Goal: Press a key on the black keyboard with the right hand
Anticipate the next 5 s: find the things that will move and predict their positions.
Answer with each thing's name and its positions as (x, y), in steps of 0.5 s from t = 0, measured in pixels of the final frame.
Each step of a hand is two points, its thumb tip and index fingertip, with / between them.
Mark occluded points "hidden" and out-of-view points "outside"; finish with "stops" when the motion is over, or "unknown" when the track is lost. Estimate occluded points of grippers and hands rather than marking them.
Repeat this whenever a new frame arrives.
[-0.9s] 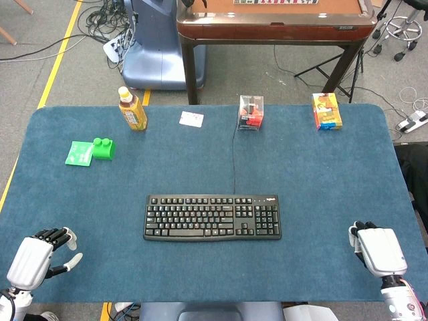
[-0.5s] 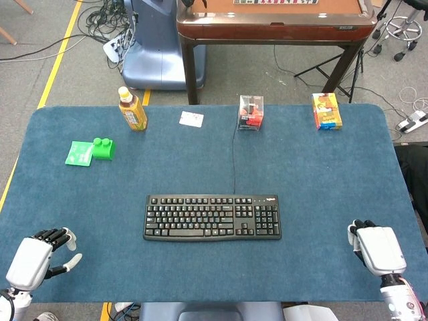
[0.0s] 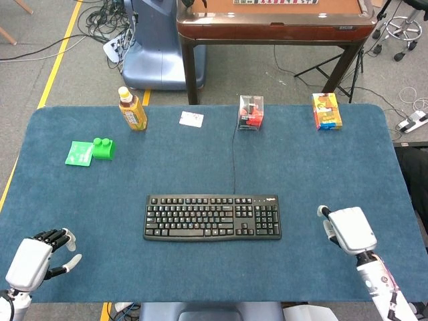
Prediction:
right robot hand: (326, 222)/(320, 215) (282, 209)/(274, 201) (244, 204)/(236, 198) (223, 213)/(214, 208) (214, 218)/(205, 215) (215, 219)/(205, 217) (214, 220)/(205, 217) (216, 217)/(205, 214) (281, 217)/(270, 208) (335, 223)/(327, 211) (358, 231)/(354, 222)

